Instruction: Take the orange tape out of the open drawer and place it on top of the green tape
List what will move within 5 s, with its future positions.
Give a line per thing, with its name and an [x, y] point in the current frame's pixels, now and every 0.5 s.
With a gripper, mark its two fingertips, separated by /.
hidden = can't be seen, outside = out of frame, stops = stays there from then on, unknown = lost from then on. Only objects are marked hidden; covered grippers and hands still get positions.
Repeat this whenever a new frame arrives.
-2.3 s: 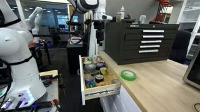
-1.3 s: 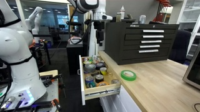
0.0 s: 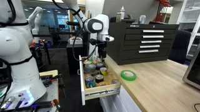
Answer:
gripper: [103, 62]/[100, 58] [103, 63]/[100, 59] [100, 69]/[97, 65] [100, 73]/[97, 69] [102, 78]/[98, 73] [104, 80]/[101, 74] [104, 80]/[101, 75] [104, 82]/[103, 76] [104, 85]/[103, 79] [106, 86]/[105, 80] [106, 84]/[106, 78]

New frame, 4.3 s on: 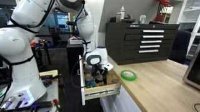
orange tape roll: [102, 86] [103, 86] [103, 86] [103, 86] [103, 86] [103, 86] [103, 86] [103, 85] [102, 83] [102, 80] [104, 75]
gripper: [106, 85]/[105, 79] [106, 85]/[106, 79] [107, 82]/[106, 76] [106, 83]/[106, 77] [105, 85]/[105, 79] [105, 87]/[105, 81] [105, 86]/[105, 83] [104, 85]/[104, 83] [102, 83]/[102, 82] [100, 79]/[100, 78] [100, 74]/[99, 73]

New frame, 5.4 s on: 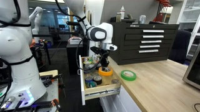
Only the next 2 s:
orange tape roll: [106, 71] [116, 67] [127, 68] [130, 72] [130, 73]
gripper: [104, 70]/[103, 70] [114, 66]/[112, 66] [124, 68]/[122, 67] [127, 71]/[125, 70] [130, 69]/[123, 67]

